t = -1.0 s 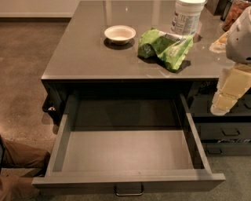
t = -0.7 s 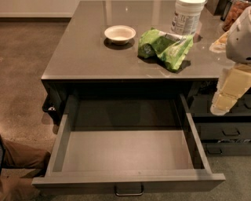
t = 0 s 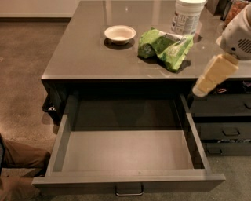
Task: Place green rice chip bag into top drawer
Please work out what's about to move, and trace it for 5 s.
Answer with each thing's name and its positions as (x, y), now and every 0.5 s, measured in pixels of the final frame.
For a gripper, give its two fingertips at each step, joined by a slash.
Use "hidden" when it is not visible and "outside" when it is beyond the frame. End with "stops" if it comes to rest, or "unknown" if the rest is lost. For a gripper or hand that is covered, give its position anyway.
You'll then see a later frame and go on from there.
robot gripper: (197, 94)/(196, 90) (185, 77)/(186, 73) (182, 66)/(182, 62) (179, 60)/(179, 56) (176, 54)/(176, 50) (171, 50)/(171, 46) (161, 48)/(161, 44) (153, 48)/(154, 44) (150, 52)/(151, 46) (153, 52)/(153, 46) (158, 50)/(159, 46)

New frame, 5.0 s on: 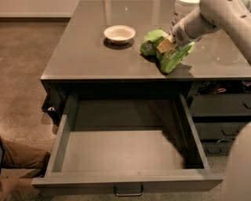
green rice chip bag: (167, 50) (172, 55) (177, 62) (179, 71) (175, 83) (172, 94) (162, 106) (147, 118) (138, 122) (135, 116) (133, 112)
robot gripper: (158, 50)/(159, 46) (165, 55)/(166, 50) (171, 62)/(172, 57) (174, 71)/(175, 66) (171, 82)/(172, 78) (167, 93)/(168, 89) (156, 104)/(157, 100) (141, 115)/(142, 111) (131, 118)/(132, 114) (129, 112)/(130, 108) (127, 108)/(128, 104)

